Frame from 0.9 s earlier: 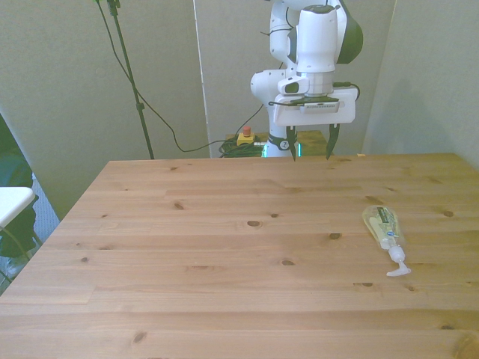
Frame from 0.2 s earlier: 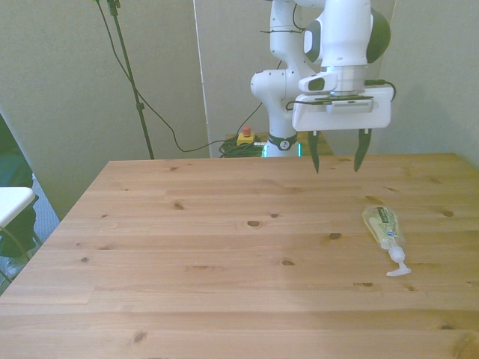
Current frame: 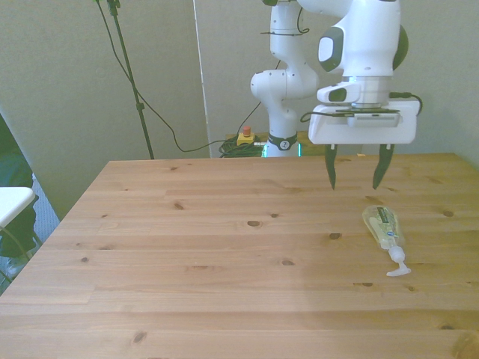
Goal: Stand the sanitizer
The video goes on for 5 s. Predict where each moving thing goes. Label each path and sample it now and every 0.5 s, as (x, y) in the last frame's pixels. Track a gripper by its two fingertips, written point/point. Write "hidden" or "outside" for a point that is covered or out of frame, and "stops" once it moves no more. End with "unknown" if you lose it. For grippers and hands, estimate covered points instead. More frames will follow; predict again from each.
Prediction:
clear sanitizer pump bottle: (386, 235) (386, 235) (386, 235) (384, 235) (381, 234) (375, 235) (351, 239) (323, 247) (314, 256) (326, 265) (344, 273)
robot gripper: (334, 190)/(374, 189) (365, 233)/(410, 234) (371, 259)/(415, 262) (373, 260)/(406, 263) (374, 261)/(397, 264) (370, 261)/(385, 265) (344, 255)/(361, 263) (309, 251)/(327, 261) (298, 248)/(316, 260) (316, 251)/(334, 264) (338, 257)/(357, 271)

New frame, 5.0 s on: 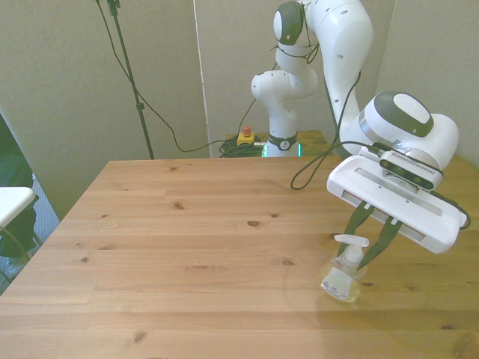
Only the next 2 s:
clear sanitizer pump bottle: (344, 273) (357, 285) (363, 288) (360, 288) (354, 289)
robot gripper: (338, 257)/(357, 271) (354, 270)/(375, 284) (362, 274)/(383, 288) (352, 262)/(383, 281) (335, 243)/(382, 272)

